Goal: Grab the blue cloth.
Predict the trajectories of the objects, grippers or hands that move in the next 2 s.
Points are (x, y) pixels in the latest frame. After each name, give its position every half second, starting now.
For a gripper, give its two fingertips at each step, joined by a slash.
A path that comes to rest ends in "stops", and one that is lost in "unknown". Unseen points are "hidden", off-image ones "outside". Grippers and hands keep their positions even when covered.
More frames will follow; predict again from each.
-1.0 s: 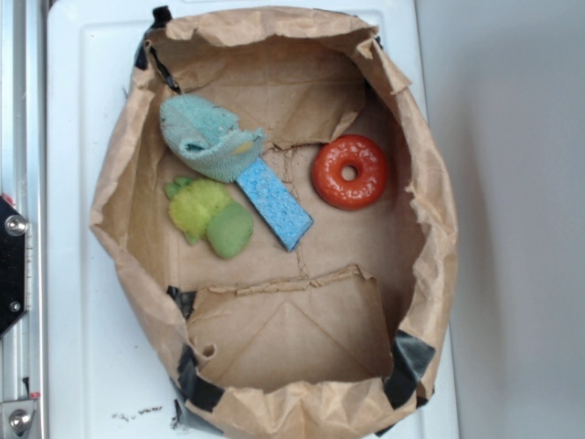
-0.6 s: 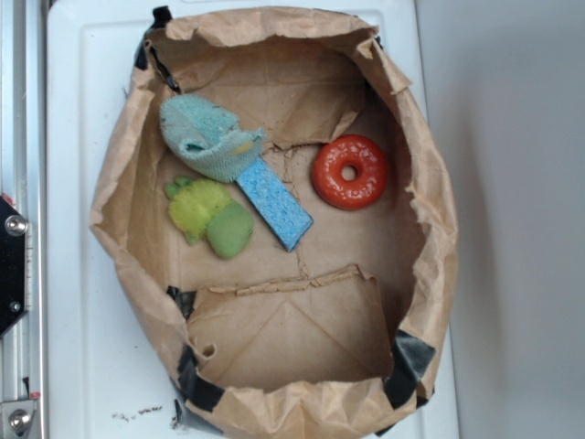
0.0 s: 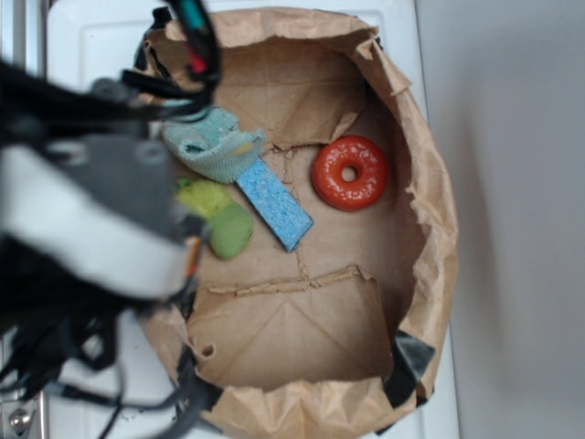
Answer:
light blue cloth: (210, 138) hidden (210, 138) (228, 155) (245, 172)
black robot gripper: (55, 265)/(174, 265) (164, 166)/(254, 167) (206, 151)/(270, 155) (219, 162)/(267, 165) (233, 174)/(265, 174)

